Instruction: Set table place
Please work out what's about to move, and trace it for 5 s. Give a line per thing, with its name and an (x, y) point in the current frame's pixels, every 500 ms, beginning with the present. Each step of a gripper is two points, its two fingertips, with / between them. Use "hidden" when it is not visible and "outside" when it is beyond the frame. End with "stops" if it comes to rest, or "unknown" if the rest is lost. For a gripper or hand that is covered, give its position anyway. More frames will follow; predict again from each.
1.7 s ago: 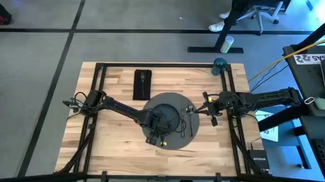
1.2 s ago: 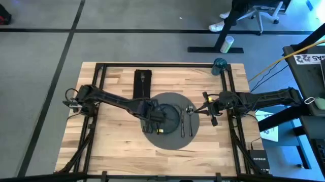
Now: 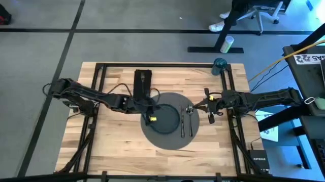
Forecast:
black folded napkin: (142, 85) (142, 85) (142, 85) (142, 86) (141, 88) (136, 91) (129, 97) (128, 105) (127, 110) (127, 111) (130, 112)
silver fork: (143, 84) (143, 84) (143, 84) (142, 85) (141, 88) (137, 92) (130, 97) (128, 106) (127, 112) (128, 112) (130, 113)
left gripper: (154, 110)/(155, 105) (145, 99)/(145, 93) (140, 94)/(140, 88) (142, 95)/(142, 91) (141, 97)/(141, 95) (137, 101)/(137, 99) (130, 107)/(130, 105) (128, 117)/(129, 115) (128, 121)/(129, 119) (130, 116)/(131, 114) (132, 117)/(133, 115)

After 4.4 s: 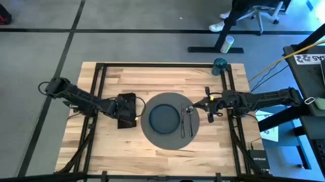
black folded napkin: (127, 111) (129, 112) (131, 113) (131, 116) stops
silver fork: (127, 112) (130, 113) (132, 115) (132, 119) stops
left gripper: (129, 116)/(131, 114) (132, 117)/(133, 115) (134, 119)/(135, 117) (133, 122)/(134, 120) (134, 122)/(135, 120) (134, 122)/(135, 120) (137, 122)/(138, 119) (139, 118)/(140, 116) (145, 115)/(146, 113) (147, 110)/(147, 108) (145, 105)/(145, 104)
right gripper: (192, 106)/(192, 105) (192, 106)/(192, 105) (192, 106)/(192, 105) (192, 106)/(192, 105) (192, 106)/(192, 105) (192, 106)/(192, 105) (192, 106)/(192, 104) (192, 104)/(192, 103) (192, 104)/(192, 103) (193, 101)/(193, 100) (193, 95)/(193, 94)

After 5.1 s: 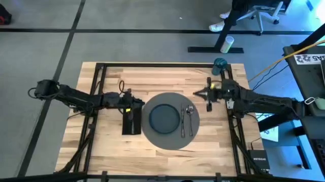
teal drinking glass: (219, 66) hidden hidden hidden hidden hidden (196, 81) (195, 84) (194, 87) (193, 90) (193, 90)
right gripper: (193, 94)/(193, 93) (206, 74)/(208, 71) (210, 69)/(214, 60) (212, 69)/(217, 59) (213, 68)/(216, 61) (209, 68)/(212, 64) (199, 76)/(201, 72) (193, 83)/(195, 79) (192, 87)/(193, 82) (191, 90)/(191, 85) (191, 90)/(191, 83)

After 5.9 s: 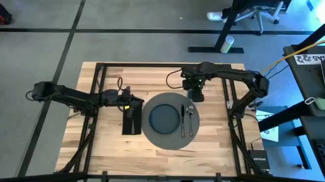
left gripper: (144, 102)/(144, 100) (139, 101)/(139, 100) (133, 99)/(133, 97) (128, 97)/(128, 96) (125, 98)/(125, 96) (124, 99)/(124, 97) (125, 99)/(125, 97) (125, 99)/(125, 97) (125, 99)/(125, 98) (125, 106)/(125, 105) (125, 98)/(125, 96)
right gripper: (190, 89)/(191, 79) (194, 89)/(194, 79) (191, 92)/(191, 83) (189, 95)/(189, 88) (193, 97)/(193, 94) (195, 97)/(195, 96) (195, 102)/(195, 101) (196, 100)/(196, 98) (198, 96)/(198, 94) (202, 94)/(202, 93) (201, 94)/(202, 93)

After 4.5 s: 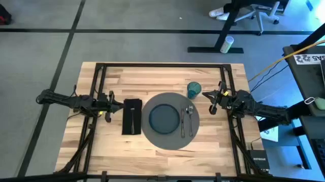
left gripper: (125, 106)/(125, 105) (125, 98)/(125, 96) (125, 90)/(125, 88) (124, 86)/(124, 84) stops

